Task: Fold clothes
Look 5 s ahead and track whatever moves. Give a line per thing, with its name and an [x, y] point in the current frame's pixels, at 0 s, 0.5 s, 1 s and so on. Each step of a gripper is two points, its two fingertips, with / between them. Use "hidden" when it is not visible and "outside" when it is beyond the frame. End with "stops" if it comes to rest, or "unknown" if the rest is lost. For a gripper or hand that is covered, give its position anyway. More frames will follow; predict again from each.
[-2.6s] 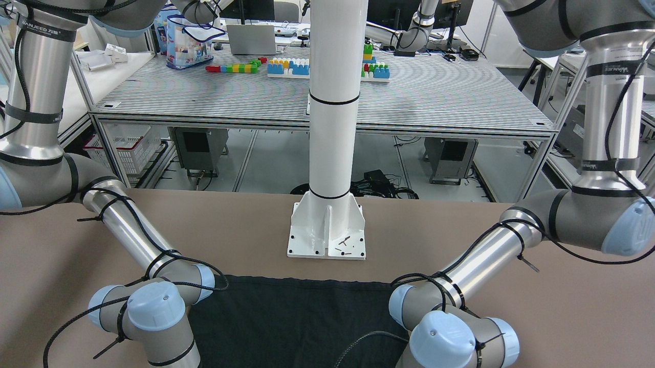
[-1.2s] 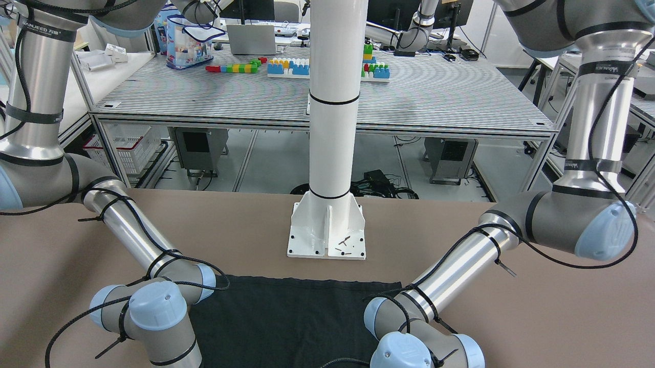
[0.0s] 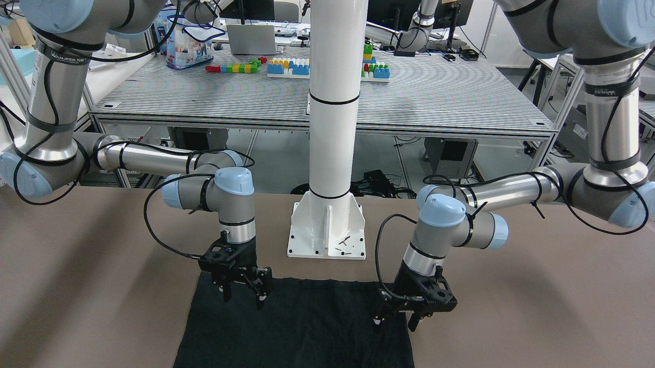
left gripper: [226, 301]/[259, 308] [216, 287]/[243, 293] [206, 273]/[226, 278] [200, 265]/[215, 269] [201, 267]/[212, 270] [203, 269]/[210, 271] [203, 271]/[208, 272] [200, 274]/[208, 273] [198, 276]/[208, 274] [200, 277]/[207, 275] [204, 274]/[208, 274]
right gripper: [377, 324]/[411, 330] [375, 314]/[409, 320] [373, 304]/[406, 310] [372, 298]/[405, 304] [373, 298]/[406, 305] [375, 298]/[407, 305] [375, 297]/[407, 304] [373, 291]/[404, 296] [371, 285]/[401, 288] [373, 283]/[402, 287] [385, 282]/[409, 283]

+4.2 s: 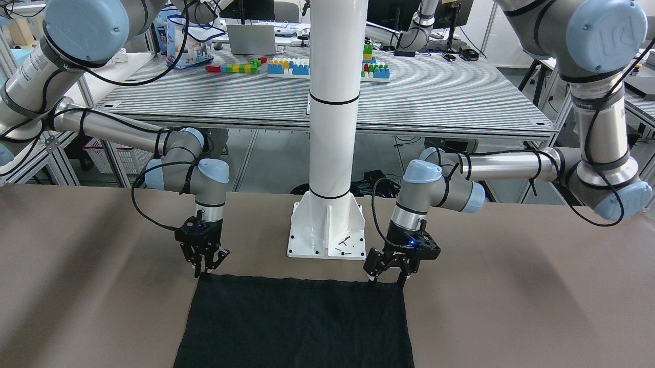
left gripper: [196, 277]/[208, 274] [203, 277]/[207, 276] [205, 273]/[209, 272] [206, 272]/[210, 272] [206, 272]/[210, 272] [206, 272]/[210, 272] [210, 270]/[214, 270] [216, 267]/[220, 266] outside outside outside
right gripper: [370, 282]/[400, 285] [375, 283]/[404, 287] [391, 281]/[412, 280] [394, 281]/[410, 280] [395, 282]/[406, 281] [397, 282]/[401, 282] [397, 277]/[401, 277] [398, 270]/[401, 270] outside outside outside

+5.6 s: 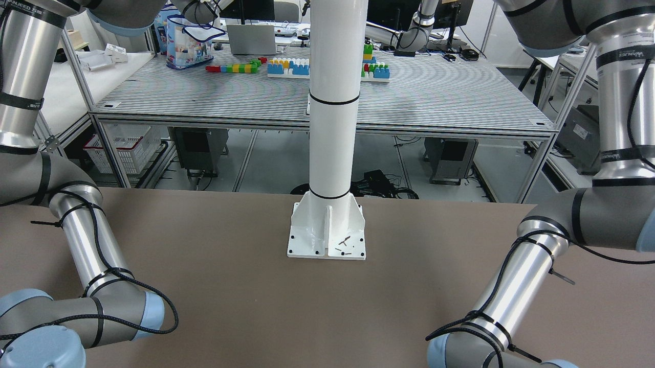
black cloth: hidden hidden hidden hidden hidden hidden hidden hidden [249, 341] [256, 333] [267, 322]
left gripper: outside outside outside outside outside outside outside outside [236, 288]/[242, 284] [256, 262]/[260, 256] [281, 229]/[284, 221]

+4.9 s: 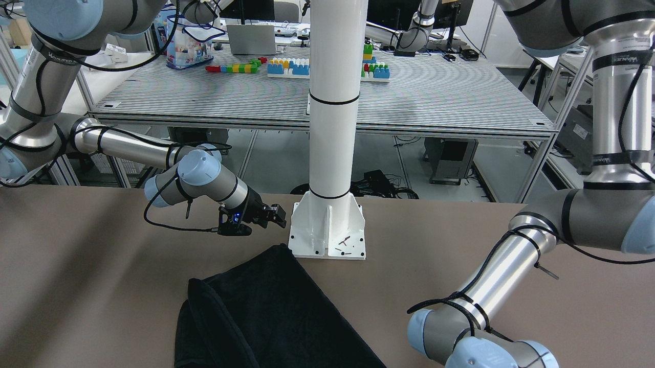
black cloth: [267, 322] [267, 322] [267, 322] [267, 322] [267, 322] [270, 323] [286, 328] [301, 334] [315, 338] stops
left gripper: [283, 226]/[285, 218] [268, 243]/[279, 236] [252, 261]/[274, 254] [250, 264]/[274, 257] [251, 263]/[275, 257] [252, 263]/[275, 257] [250, 266]/[275, 262] [249, 269]/[275, 267] [249, 273]/[276, 272] [267, 290]/[284, 287] [277, 300]/[289, 296]
right gripper: outside outside [391, 367]/[440, 367] [404, 367]/[449, 367] [415, 367]/[448, 367] [425, 367]/[445, 367] outside outside outside outside outside

